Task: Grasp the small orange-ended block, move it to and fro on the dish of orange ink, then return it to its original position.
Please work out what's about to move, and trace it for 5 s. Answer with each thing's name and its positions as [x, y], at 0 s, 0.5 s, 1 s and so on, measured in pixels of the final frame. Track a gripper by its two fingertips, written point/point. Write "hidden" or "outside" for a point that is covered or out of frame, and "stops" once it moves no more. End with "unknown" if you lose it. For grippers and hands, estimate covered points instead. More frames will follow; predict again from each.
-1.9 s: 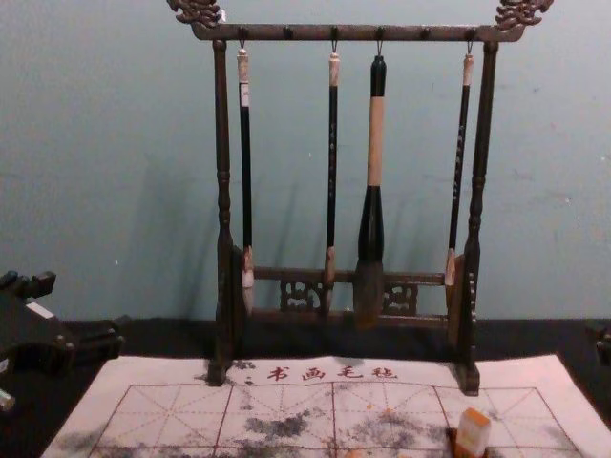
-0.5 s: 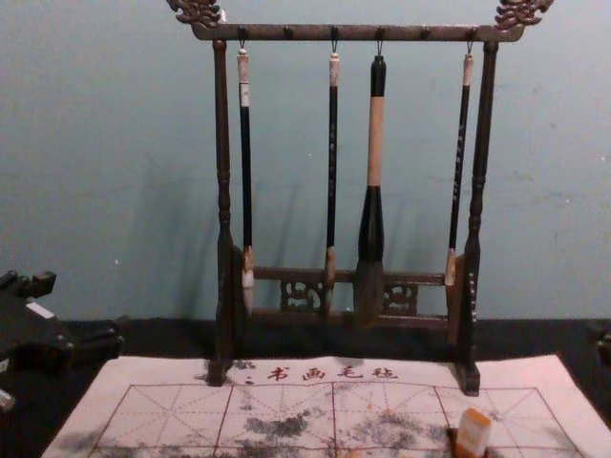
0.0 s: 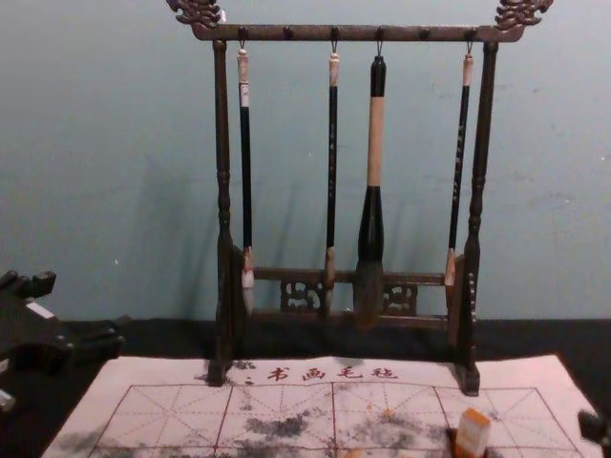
small orange-ended block: [471, 445] [471, 445] [471, 445] [471, 445] [471, 445] [471, 445] [472, 445] [468, 414] [420, 396] [360, 384] [337, 414]
robot's right gripper: [586, 420]/outside outside/[564, 407] [451, 449]/[511, 397] [433, 452]/[493, 400] [431, 453]/[492, 401] [441, 443]/[481, 409] [459, 430]/[470, 421] [460, 397]/[468, 391] [454, 313]/[462, 308] [351, 341]/[358, 336] [324, 393]/[331, 387]

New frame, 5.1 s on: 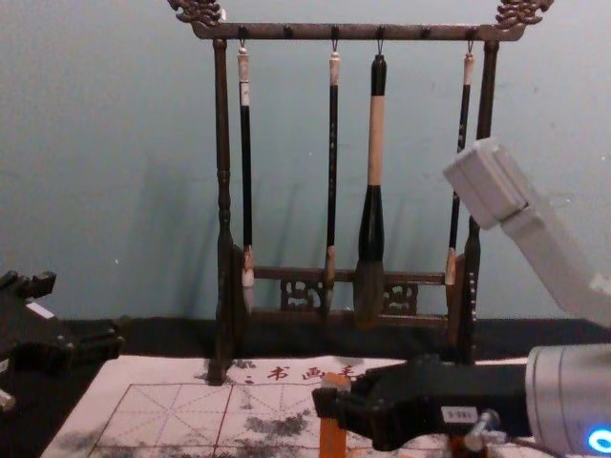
small orange-ended block: [334, 422] [337, 430] [336, 432] [348, 435] [361, 442] [343, 449] [321, 448] [320, 436] [350, 433] [369, 439] [352, 449]
robot's right gripper: [323, 397]/[330, 391] [326, 409]/[333, 403] [325, 412]/[332, 406] [338, 414]/[345, 407] [351, 427]/[358, 420] [336, 444]/[343, 437] [305, 444]/[312, 437] [310, 421]/[317, 415] [341, 415]/[348, 409] [359, 422]/[366, 415] [348, 442]/[355, 434]

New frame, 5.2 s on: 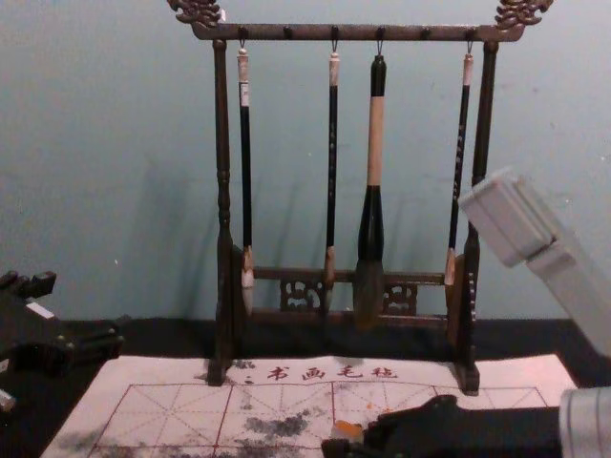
small orange-ended block: [346, 453] [318, 449] [317, 442] [342, 435] [367, 439] [365, 447] [338, 448] [316, 444] [332, 434] [348, 405] [399, 351]
robot's right gripper: [334, 447]/[341, 440] [301, 442]/[308, 435] [305, 424]/[313, 418] [330, 417]/[337, 410] [359, 416]/[366, 409] [358, 438]/[365, 431] [320, 449]/[328, 441] [302, 432]/[309, 425] [322, 413]/[330, 407] [333, 401]/[340, 395] [387, 301]/[396, 297]

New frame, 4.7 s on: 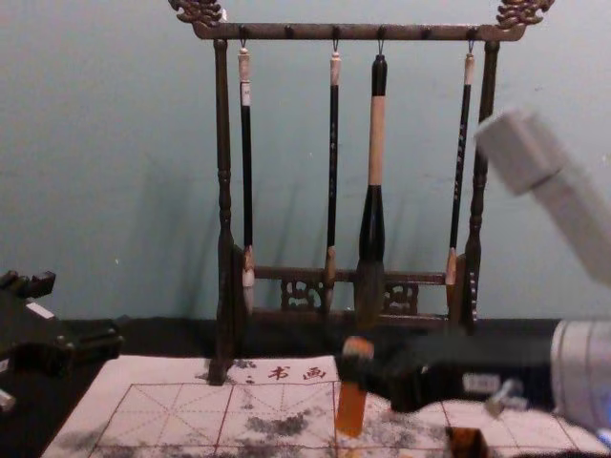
small orange-ended block: [354, 386] [430, 327] [477, 390] [488, 408] [480, 410] [475, 419] [473, 427] [475, 438] [475, 441] [477, 445] [481, 449]
robot's right gripper: [346, 362]/[353, 356] [424, 299]/[432, 295] [475, 365]/[484, 361] [482, 380]/[490, 376] [473, 380]/[481, 376] [465, 395]/[474, 390] [463, 404]/[471, 398] [467, 420]/[474, 414] [466, 425]/[474, 419] [464, 426]/[475, 417] [446, 436]/[484, 407]

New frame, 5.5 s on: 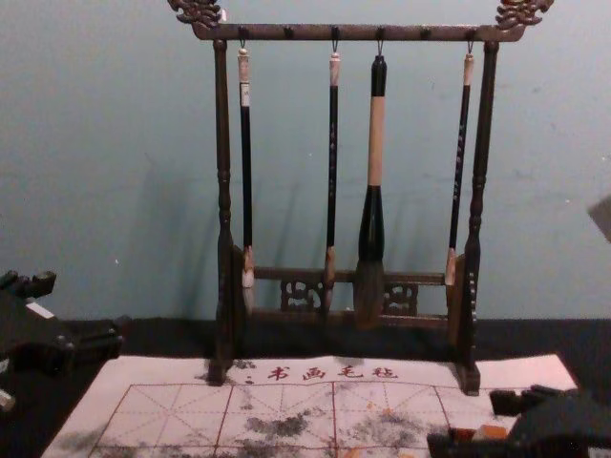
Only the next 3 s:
robot's right gripper: [436, 444]/[495, 399] [491, 303]/[567, 272] [525, 361]/[603, 331] [523, 355]/[601, 325] stops

